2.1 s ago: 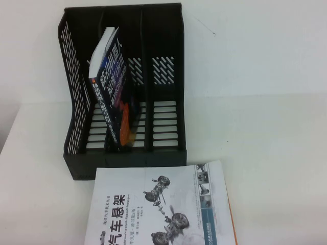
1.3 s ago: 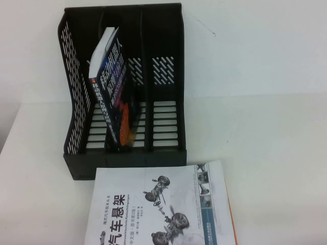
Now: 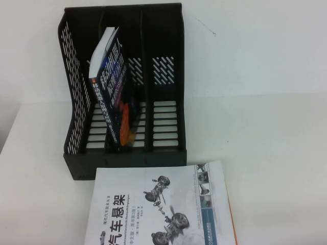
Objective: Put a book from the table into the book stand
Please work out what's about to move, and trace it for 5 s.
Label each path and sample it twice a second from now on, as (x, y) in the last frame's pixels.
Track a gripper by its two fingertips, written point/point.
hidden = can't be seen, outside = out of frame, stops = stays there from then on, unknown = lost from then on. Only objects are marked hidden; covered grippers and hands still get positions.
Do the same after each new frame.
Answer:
white car suspension book: (159, 212) (159, 212) (159, 212) (159, 212) (159, 212) (159, 212) (159, 212) (159, 212) (159, 212) (153, 213) (142, 213)
robot's left gripper: outside outside outside outside outside (13, 195)/(13, 195) (64, 197)/(64, 197) (82, 206)/(82, 206) (90, 213)/(90, 213) (92, 196)/(92, 196) (54, 182)/(54, 182)
robot's right gripper: outside outside outside outside outside outside (262, 187)/(262, 187) (233, 196)/(233, 196) (235, 208)/(235, 208) (223, 210)/(223, 210) (208, 202)/(208, 202)

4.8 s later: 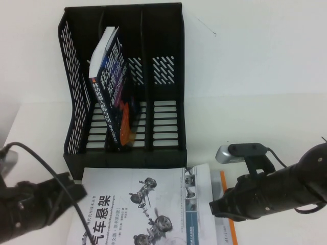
white car suspension book: (144, 214) (139, 212) (139, 212) (139, 212) (129, 213) (127, 212) (123, 206) (102, 181) (66, 127) (32, 70) (5, 10)
robot's left gripper: (83, 189)/(83, 189) (32, 182)/(32, 182) (53, 209)/(64, 188) (61, 219)/(71, 197) (65, 223)/(73, 202) (70, 218)/(73, 209) (68, 204)/(70, 198) (54, 174)/(57, 170) (13, 120)/(18, 117) outside outside
robot's right gripper: (215, 211)/(216, 211) (208, 192)/(208, 192) (210, 188)/(210, 188) (209, 195)/(209, 195) (199, 204)/(199, 204) (195, 200)/(195, 200) (194, 200)/(194, 200) (207, 186)/(207, 186) (212, 196)/(213, 196) (221, 222)/(221, 222) (222, 227)/(222, 227)

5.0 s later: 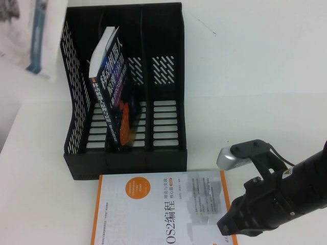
white car suspension book: (5, 10) (15, 28) (33, 48) (54, 71) (71, 74) (71, 50) (62, 42) (58, 45) (56, 55) (59, 69) (71, 76)
robot's left gripper: outside outside outside (32, 19)/(39, 16) (64, 30)/(71, 28) outside outside outside outside (44, 6)/(52, 5) (55, 8)/(65, 7)
robot's right gripper: (222, 227)/(222, 227) (222, 228)/(222, 228) (222, 228)/(222, 228) (222, 229)/(222, 229) (222, 226)/(222, 226) (222, 239)/(222, 239) (221, 237)/(221, 237) (221, 237)/(221, 236) (221, 237)/(221, 236) (221, 236)/(221, 236) (221, 240)/(221, 240)

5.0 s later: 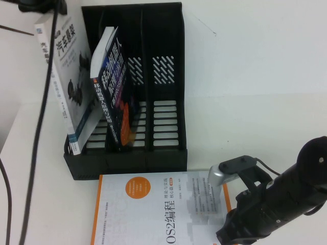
white car suspension book: (71, 76) (78, 76) (82, 76) (88, 76) (90, 77) (90, 77) (90, 77) (91, 77) (94, 80) stops
robot's left gripper: (55, 8)/(65, 7) outside (35, 13)/(69, 10) outside (29, 113)/(43, 112) (58, 148)/(66, 147) (73, 145)/(73, 145) (66, 136)/(67, 136) (71, 124)/(75, 124) (83, 121)/(87, 120) (32, 54)/(32, 54)
robot's right gripper: (221, 240)/(221, 240) (222, 239)/(222, 239) (222, 239)/(222, 239) (221, 233)/(221, 233) (221, 231)/(221, 231) (217, 231)/(217, 231) (217, 234)/(217, 234) (217, 234)/(217, 234) (217, 231)/(217, 231) (217, 231)/(217, 231) (235, 179)/(235, 179)

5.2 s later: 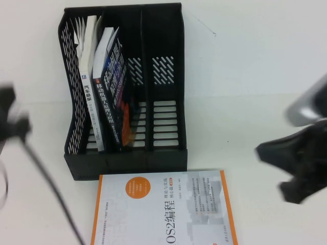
robot's left gripper: (15, 95)/(15, 95) outside outside outside outside outside outside outside outside outside outside
robot's right gripper: (262, 153)/(262, 153) outside outside outside outside outside outside outside outside outside outside

